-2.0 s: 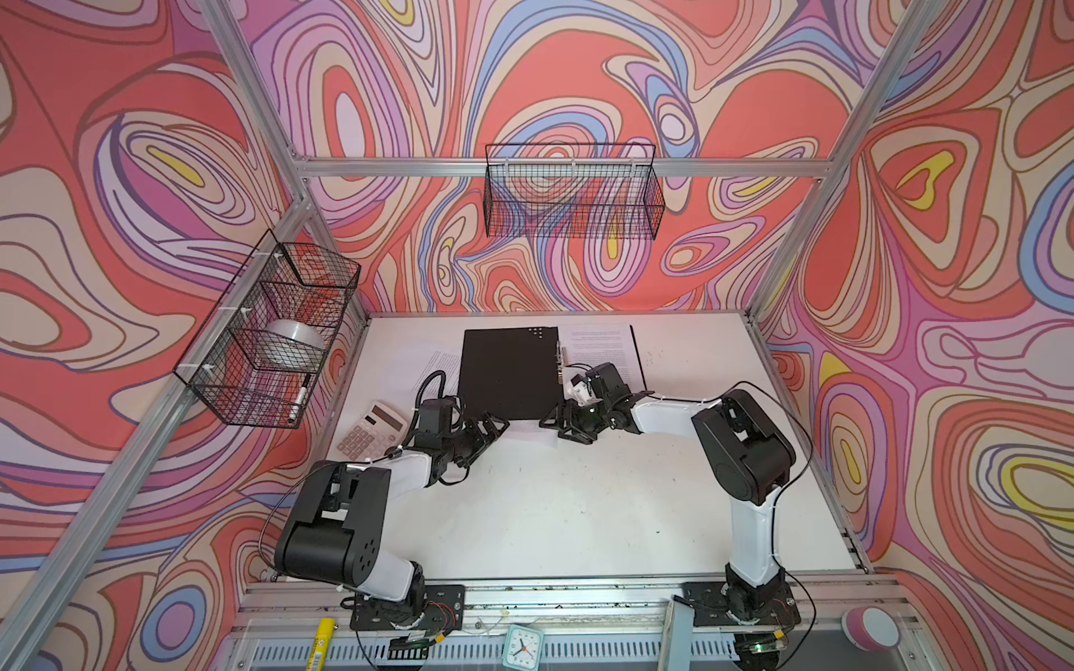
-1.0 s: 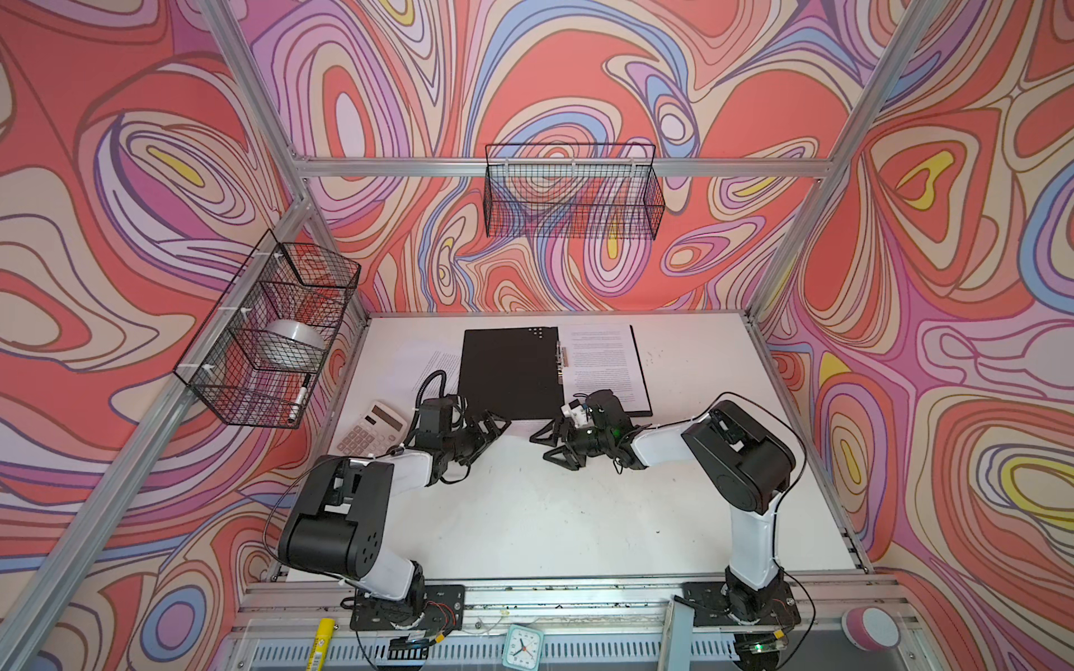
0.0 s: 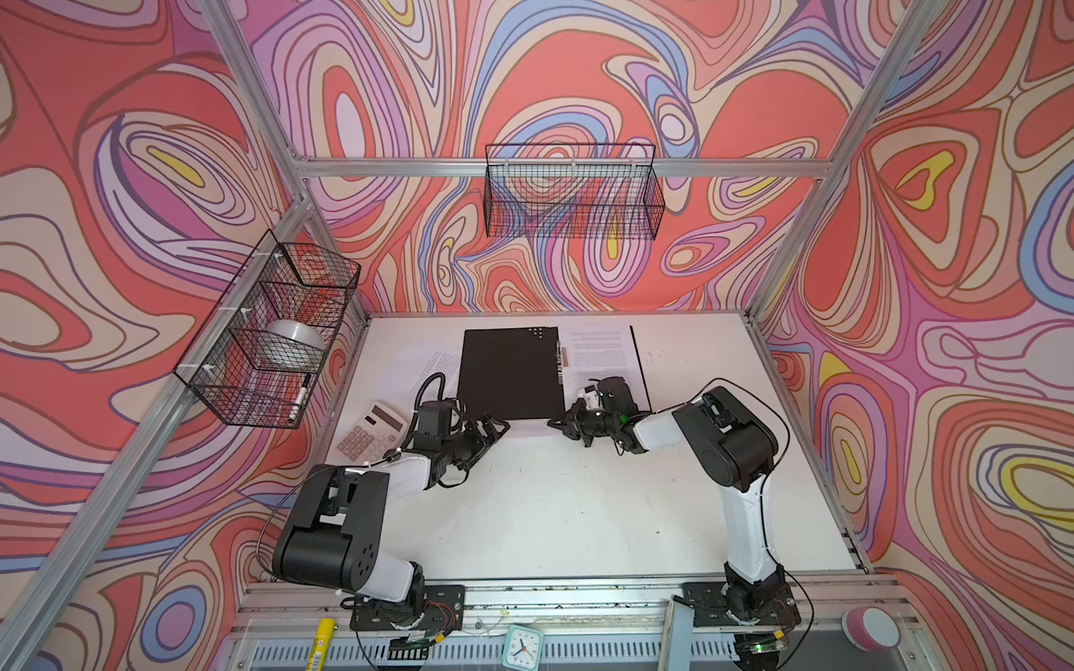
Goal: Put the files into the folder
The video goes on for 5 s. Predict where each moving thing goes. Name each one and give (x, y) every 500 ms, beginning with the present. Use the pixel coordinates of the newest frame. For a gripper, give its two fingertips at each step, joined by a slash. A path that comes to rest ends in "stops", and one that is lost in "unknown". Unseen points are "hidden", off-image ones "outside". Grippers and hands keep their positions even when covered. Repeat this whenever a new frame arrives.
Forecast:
white printed sheet: (529, 408) (530, 423) (534, 436) (537, 396) (534, 356) (532, 322) (604, 362) (628, 374) (646, 352) (624, 362) (613, 362)
robot's left gripper: (487, 448)/(508, 427) (460, 456)/(490, 432) (455, 438)/(492, 424) (466, 414)/(502, 408) (470, 404)/(505, 400) (469, 404)/(504, 401) (475, 388)/(509, 384) (490, 398)/(518, 394) stops
robot's right gripper: (549, 424)/(549, 424) (555, 439)/(555, 439) (566, 444)/(566, 444) (567, 406)/(568, 406) (565, 376)/(565, 376) (588, 323)/(588, 323) (648, 339)/(648, 339) (666, 345)/(666, 346) (689, 320)/(689, 320) (660, 356)/(660, 356) (644, 364)/(644, 364)

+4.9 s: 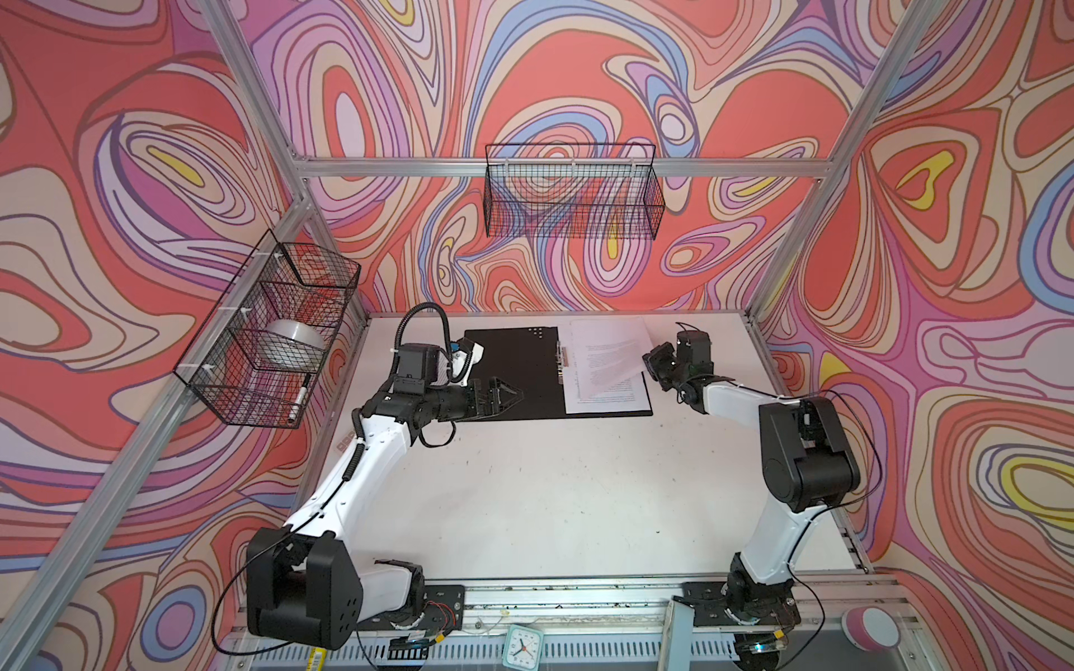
robot's right gripper: (645, 355)/(645, 355) (639, 369)/(639, 369) (632, 372)/(632, 372) stops

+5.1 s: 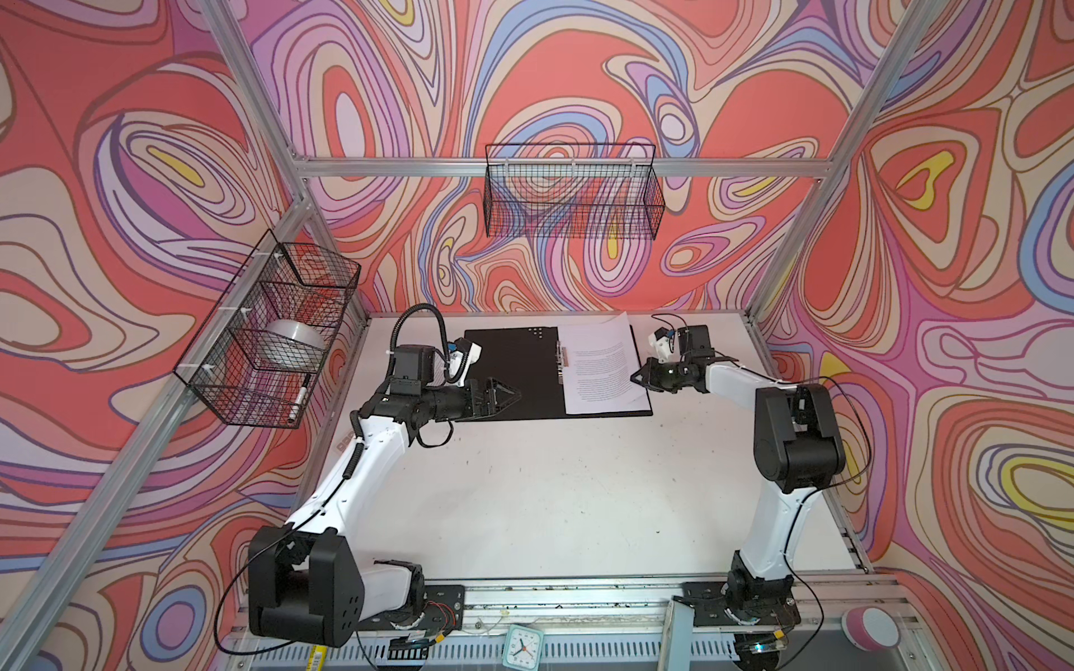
robot's left gripper: (494, 401)/(519, 395) (493, 401)/(518, 394) (492, 400)/(517, 393) (491, 400)/(516, 392) (456, 401)/(486, 385) (407, 411)/(449, 393) (425, 413)/(458, 399) stops
robot's right gripper: (631, 379)/(631, 379) (630, 380)/(630, 380) (627, 380)/(638, 383) (644, 372)/(666, 377) (581, 347)/(601, 349) (565, 353)/(582, 355) (563, 358)/(577, 361) (562, 360)/(572, 362) (561, 361)/(567, 362) (561, 360)/(564, 361) (574, 370)/(576, 370)

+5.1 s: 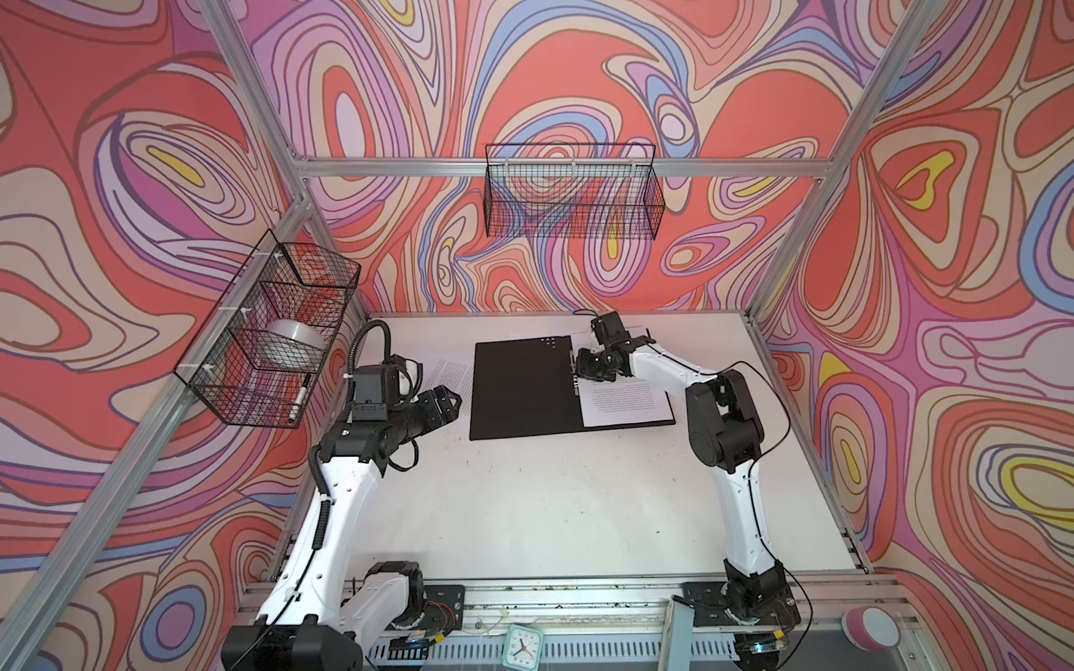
open black folder: (571, 384) (596, 396) (605, 421) (611, 441) stops
white printed sheet: (619, 377) (648, 391) (658, 417) (666, 438) stops
robot's left gripper: (428, 414)/(459, 399) (429, 415)/(459, 400) (431, 418)/(462, 402) (433, 419)/(462, 403) (436, 417)/(466, 402) (485, 406)/(512, 395) (517, 371)/(539, 358) (529, 367)/(549, 354) stops
robot's right gripper: (578, 370)/(580, 371) (603, 383)/(605, 384) (619, 414)/(621, 415) (619, 427)/(622, 428) (619, 412)/(638, 420) (632, 356)/(650, 366) (613, 347)/(632, 356) (609, 349)/(628, 359) (604, 344)/(620, 356) (598, 347)/(611, 360) (594, 348)/(608, 360)

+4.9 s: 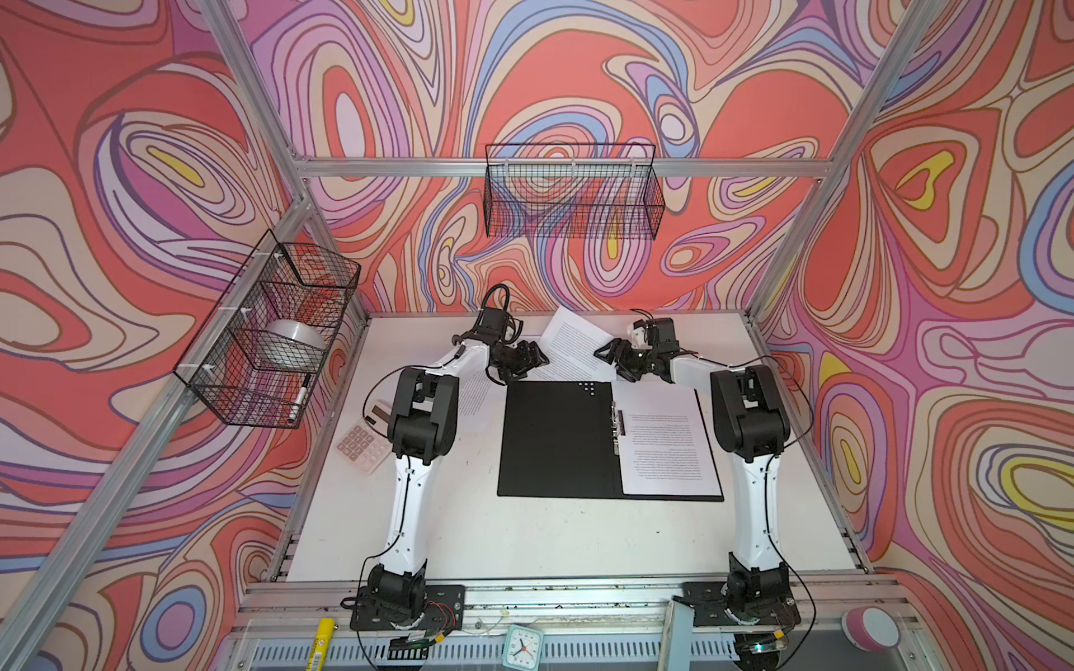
robot's left gripper: (528, 375)/(549, 362) (528, 375)/(549, 363) (528, 375)/(548, 363) (528, 375)/(548, 363) (528, 375)/(547, 362) (527, 375)/(549, 358) (520, 356)/(546, 337) (524, 375)/(549, 356) (536, 367)/(559, 347) (535, 377)/(558, 357) (535, 369)/(558, 348)
robot's right gripper: (594, 353)/(609, 365) (591, 337)/(607, 347) (590, 352)/(606, 361) (595, 347)/(609, 353) (605, 342)/(605, 342) (605, 326)/(606, 326) (606, 317)/(606, 317) (607, 336)/(608, 337) (605, 338)/(615, 343) (604, 343)/(611, 347) (603, 350)/(603, 350)

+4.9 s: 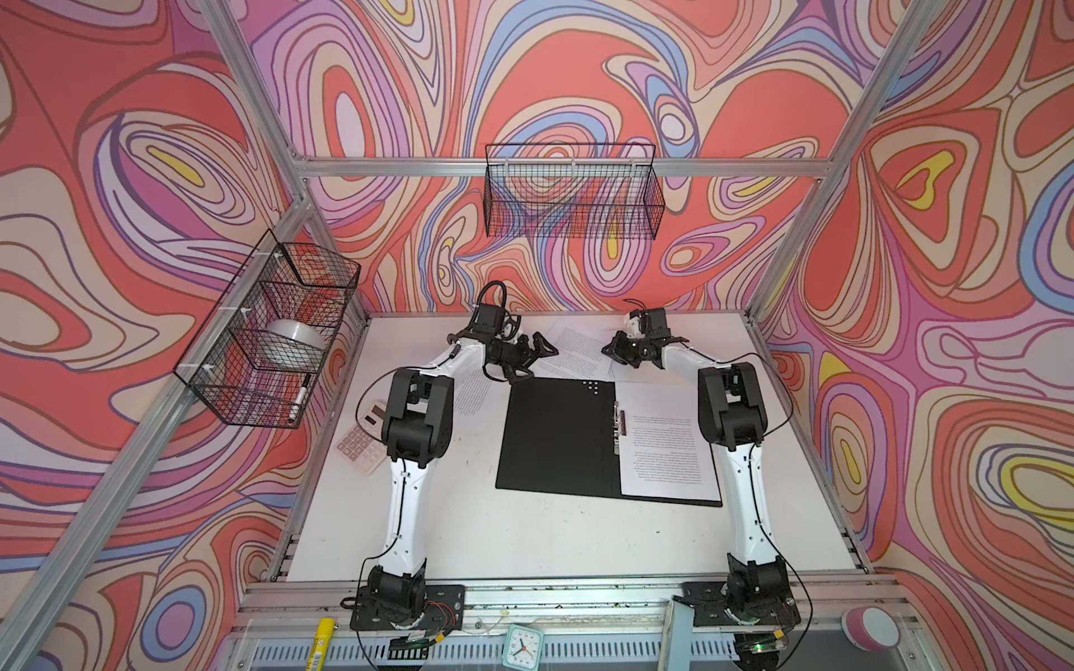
white printed sheet: (577, 356) (577, 333) (588, 316) (620, 345) (639, 389) (643, 424) (648, 433) (661, 431) (671, 432) stops
robot's left gripper: (535, 373)/(558, 352) (521, 358)/(547, 339) (487, 381)/(522, 370) (481, 411)/(517, 403) (487, 410)/(521, 403) (488, 409)/(522, 402) (488, 410)/(522, 403) (490, 410)/(523, 403) (494, 413)/(525, 407) (511, 407)/(535, 403) (515, 407)/(537, 402)
robot's right gripper: (604, 349)/(604, 349) (604, 327)/(604, 327) (619, 285)/(619, 285) (643, 307)/(643, 307) (674, 377)/(674, 377) (680, 398)/(680, 398) (679, 394)/(679, 394) (689, 394)/(689, 394) (697, 395)/(697, 394) (694, 394)/(695, 394) (687, 399)/(687, 399)

